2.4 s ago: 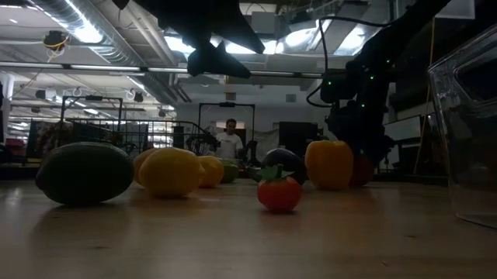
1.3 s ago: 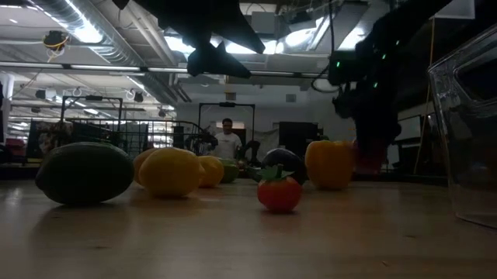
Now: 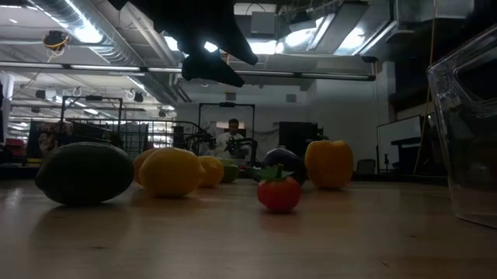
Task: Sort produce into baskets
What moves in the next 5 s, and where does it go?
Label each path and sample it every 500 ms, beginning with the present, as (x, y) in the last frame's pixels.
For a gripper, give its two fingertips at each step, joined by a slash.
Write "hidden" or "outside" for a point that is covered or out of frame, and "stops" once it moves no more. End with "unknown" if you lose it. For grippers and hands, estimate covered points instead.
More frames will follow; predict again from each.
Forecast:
yellow lemon: (171, 172) (171, 172) (171, 172) (171, 172) (171, 172) (171, 172) (171, 172) (171, 172) (176, 165) (189, 120) (192, 74)
robot's left gripper: (244, 85)/(256, 63) (244, 85)/(255, 64) (243, 85)/(255, 64) (243, 85)/(255, 64) (243, 84)/(255, 63) (220, 75)/(215, 37) (198, 128)/(186, 122) (181, 172)/(165, 182) (176, 179)/(164, 187) (197, 121)/(191, 117) (183, 63)/(191, 59)
robot's right gripper: outside outside outside outside outside outside outside outside outside outside/(332, 8) outside/(327, 9)

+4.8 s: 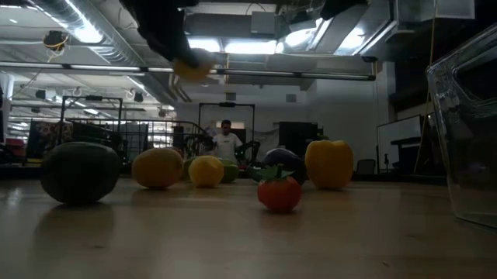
yellow lemon: (194, 65) (188, 86) (182, 107) (176, 129) hidden hidden hidden hidden hidden hidden hidden
robot's left gripper: (193, 72)/(196, 68) (172, 81)/(184, 79) (172, 124)/(184, 124) (171, 134)/(183, 134) (191, 101)/(200, 91) (221, 45)/(224, 18) outside outside outside outside outside
robot's right gripper: outside/(326, 9) outside/(324, 5) outside/(322, 3) outside/(322, 3) outside/(320, 2) outside outside outside outside outside outside

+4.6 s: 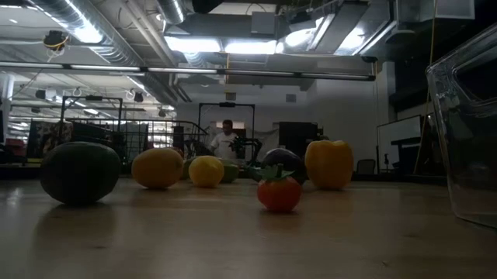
robot's left gripper: outside outside outside (258, 27)/outside (253, 41)/outside (253, 40)/outside (253, 40)/outside (253, 37)/outside (264, 79)/(261, 40) (269, 154)/(268, 145) (279, 188)/(283, 194)

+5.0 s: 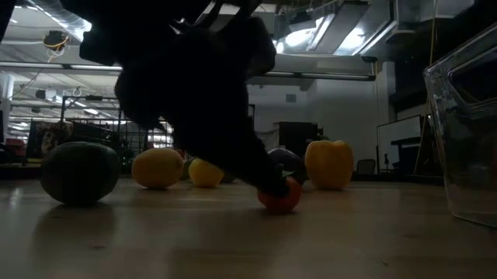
small red tomato: (279, 191) (278, 189) (289, 153) (315, 53) hidden hidden hidden hidden hidden hidden (483, 23)
robot's left gripper: (279, 188)/(283, 194) (279, 190)/(281, 194) (283, 181)/(289, 178) (315, 42)/(324, 10) outside outside outside outside outside outside (328, 11)/outside
robot's right gripper: outside outside outside/(431, 38) outside outside outside outside outside outside outside outside/(483, 20)

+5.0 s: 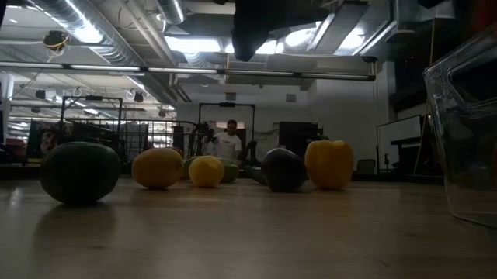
small red tomato: (483, 23) (478, 56) (468, 111) (458, 167) (454, 189) stops
robot's left gripper: (328, 11)/outside (328, 10)/outside (329, 10)/outside (329, 10)/outside (328, 11)/outside (304, 32)/outside (245, 40)/(249, 20) (183, 29)/(176, 8) (168, 28)/(159, 6) (159, 48)/(151, 27) (141, 77)/(131, 59)
robot's right gripper: outside/(483, 20) outside outside outside/(474, 89) outside/(488, 106) outside/(449, 78) (403, 78)/(367, 83) (358, 97)/(342, 99) (330, 99)/(323, 100) (328, 98)/(322, 100) (318, 96)/(314, 98)

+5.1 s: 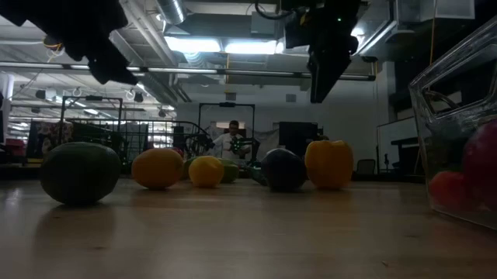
yellow bell pepper: (329, 164) (331, 164) (332, 164) (336, 164) (335, 164) (333, 164) (332, 164) (329, 164) (328, 164) (328, 164) (308, 144)
robot's left gripper: (136, 83)/(126, 66) (123, 96)/(111, 81) (122, 96)/(111, 81) (122, 96)/(111, 81) (122, 97)/(111, 82) (122, 97)/(111, 82) (122, 97)/(111, 82) (122, 97)/(111, 82) (117, 93)/(105, 74) (118, 92)/(105, 74) (120, 96)/(118, 75)
robot's right gripper: (317, 97)/(314, 99) (317, 112)/(313, 117) (318, 137)/(313, 139) (322, 135)/(313, 139) (346, 130)/(321, 136) (354, 144)/(323, 147) (348, 151)/(322, 152) (336, 150)/(313, 151) (338, 164)/(315, 165) (335, 164)/(315, 165) (318, 144)/(302, 146)

